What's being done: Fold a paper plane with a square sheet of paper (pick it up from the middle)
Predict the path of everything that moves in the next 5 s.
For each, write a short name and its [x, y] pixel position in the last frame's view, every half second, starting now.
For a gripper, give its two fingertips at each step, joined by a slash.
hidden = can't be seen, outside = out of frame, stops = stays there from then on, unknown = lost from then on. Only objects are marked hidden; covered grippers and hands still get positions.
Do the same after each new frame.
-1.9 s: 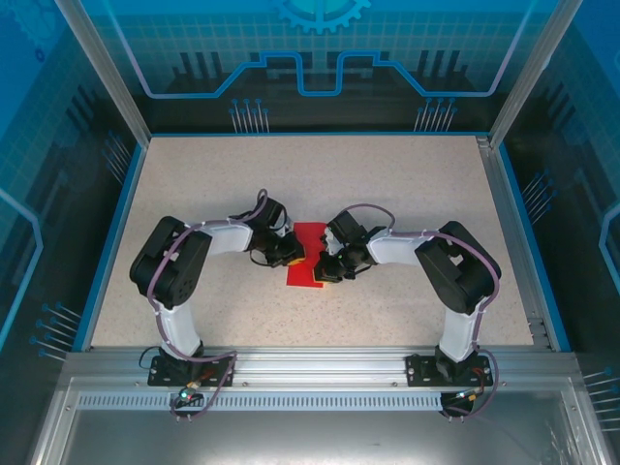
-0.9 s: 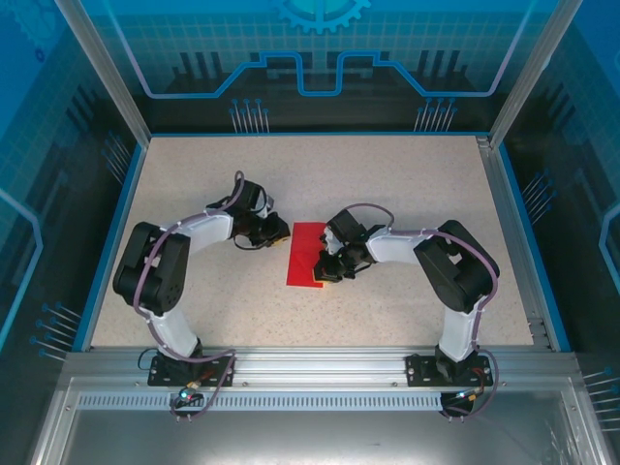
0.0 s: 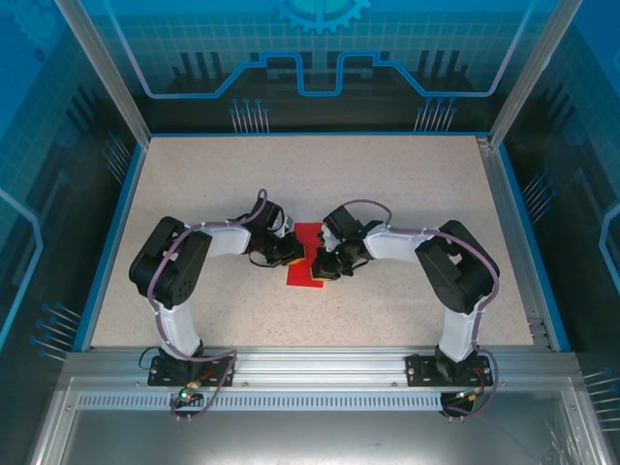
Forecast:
red paper sheet: [308, 254] [307, 254] [307, 254] [307, 254] [307, 254] [307, 254] [307, 254] [319, 244] [334, 233] [350, 221] [339, 240]
robot's left gripper: [302, 259]/[303, 258] [302, 259]/[303, 258] [301, 258]/[302, 257] [301, 258]/[303, 257] [301, 258]/[303, 257] [300, 259]/[303, 257] [300, 259]/[303, 257] [300, 258]/[303, 256] [294, 245]/[300, 242] [253, 234]/[264, 227] [230, 241]/[243, 231]
robot's right gripper: [314, 278]/[315, 278] [306, 272]/[307, 272] [308, 275]/[310, 275] [321, 289]/[324, 290] [324, 262]/[333, 265] [318, 257]/[327, 261] [316, 255]/[323, 259] [314, 255]/[321, 258] [313, 256]/[315, 257] [342, 227]/[344, 227] [358, 239]/[360, 239]

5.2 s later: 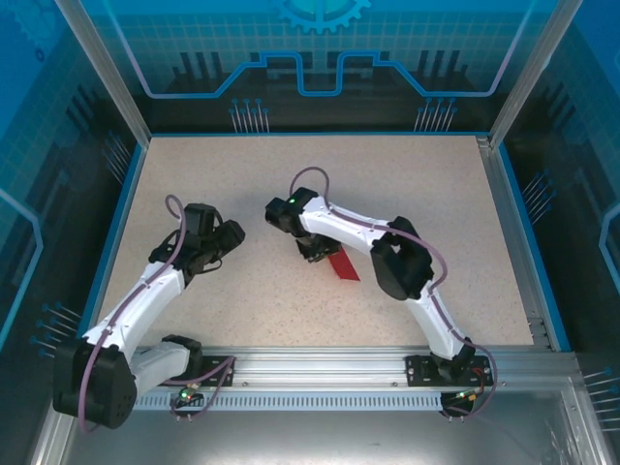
red paper sheet: [332, 251] [321, 260] stops
robot's left gripper: [222, 243]/[237, 232] [237, 253]/[253, 242] [269, 251]/[284, 242] [289, 243]/[298, 237] [302, 239]/[309, 235] [303, 245]/[310, 241] stops
robot's right gripper: [328, 255]/[334, 253] [312, 259]/[322, 259] [313, 269]/[318, 271] [307, 267]/[314, 270] [334, 260]/[344, 266] [334, 275]/[345, 280] [331, 276]/[339, 279] [328, 275]/[339, 279] [309, 291]/[321, 297] [308, 289]/[320, 295] [314, 279]/[326, 285]

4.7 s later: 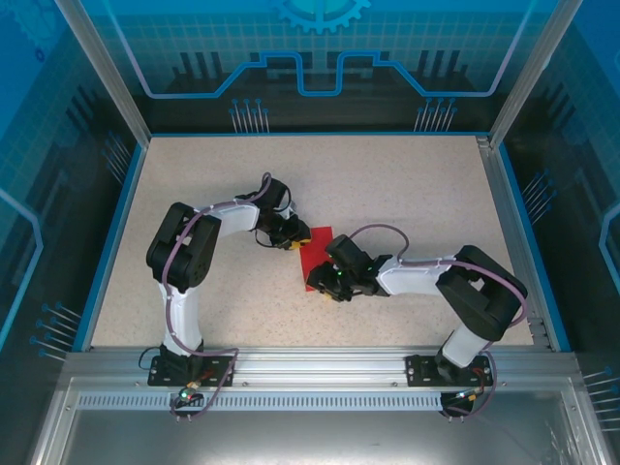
robot's left gripper: [303, 245]/[309, 242] [303, 245]/[309, 242] [303, 245]/[309, 242] [303, 245]/[309, 242] [303, 245]/[309, 242] [303, 245]/[309, 242] [303, 245]/[309, 242] [303, 245]/[309, 242] [303, 245]/[309, 242] [303, 245]/[309, 241] [301, 231]/[312, 226]
robot's right gripper: [310, 283]/[322, 290] [318, 278]/[331, 284] [328, 265]/[343, 273] [332, 262]/[349, 270] [325, 263]/[342, 269] [325, 269]/[340, 275] [322, 268]/[336, 275] [323, 259]/[336, 267] [322, 255]/[333, 261] [323, 256]/[329, 259] [325, 260]/[326, 261]

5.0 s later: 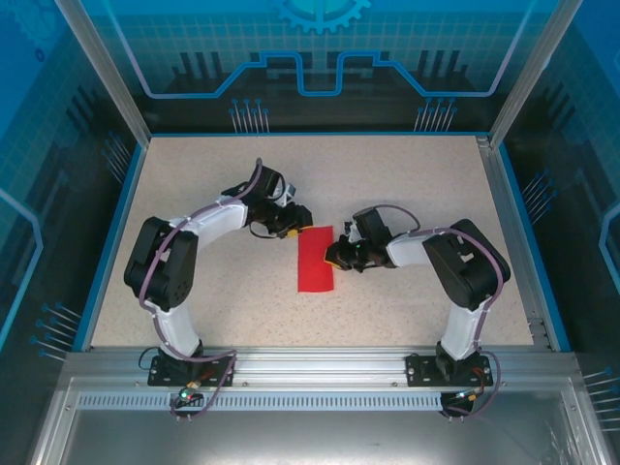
robot's left gripper: [301, 231]/[312, 226] [299, 256]/[311, 255] [305, 279]/[317, 287] [316, 277]/[324, 290] [326, 294]/[331, 310] [326, 288]/[331, 305] [329, 280]/[332, 289] [330, 278]/[330, 278] [330, 273]/[330, 273] [343, 271]/[343, 271] [330, 268]/[330, 268]
robot's right gripper: [325, 260]/[326, 261] [321, 259]/[327, 264] [324, 265]/[327, 267] [324, 253]/[327, 255] [328, 253]/[329, 254] [328, 252]/[329, 253] [328, 252]/[329, 253] [329, 252]/[332, 254] [334, 247]/[341, 251] [356, 244]/[365, 249] [350, 249]/[355, 251]

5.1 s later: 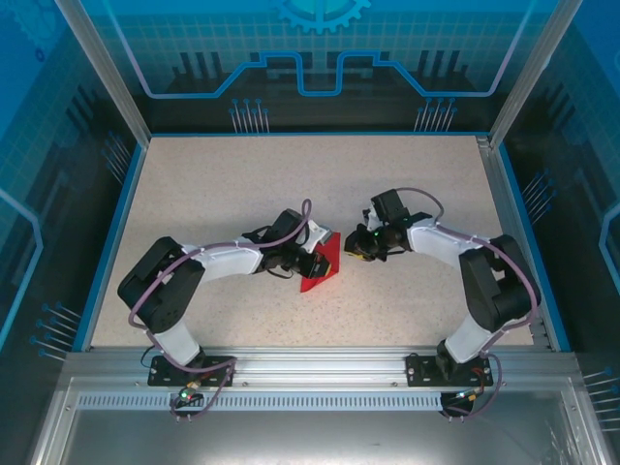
robot's left gripper: [328, 270]/[328, 270] [326, 269]/[326, 269] [326, 266]/[326, 266] [321, 263]/[321, 263] [317, 263]/[318, 263] [315, 261]/[316, 261] [318, 263]/[319, 263] stops
robot's right gripper: [346, 251]/[350, 253] [332, 249]/[335, 251] [331, 248]/[334, 250] [331, 249]/[334, 250] [330, 249]/[334, 250] [330, 248]/[334, 250] [332, 247]/[337, 249] [323, 272]/[327, 273] stops

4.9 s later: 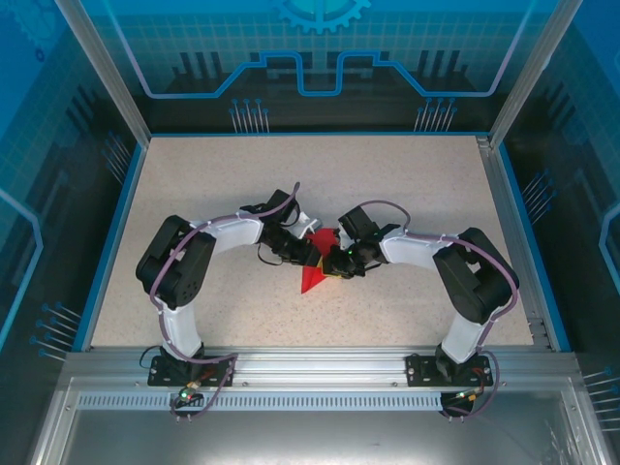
robot's left gripper: [317, 266]/[321, 266] [318, 268]/[319, 268] [316, 265]/[316, 265] [316, 265]/[316, 265] [314, 261]/[314, 261] [312, 262]/[312, 262] [309, 261]/[309, 261] stops
robot's right gripper: [324, 273]/[328, 274] [324, 272]/[328, 273] [336, 255]/[340, 257] [326, 244]/[330, 245] stops

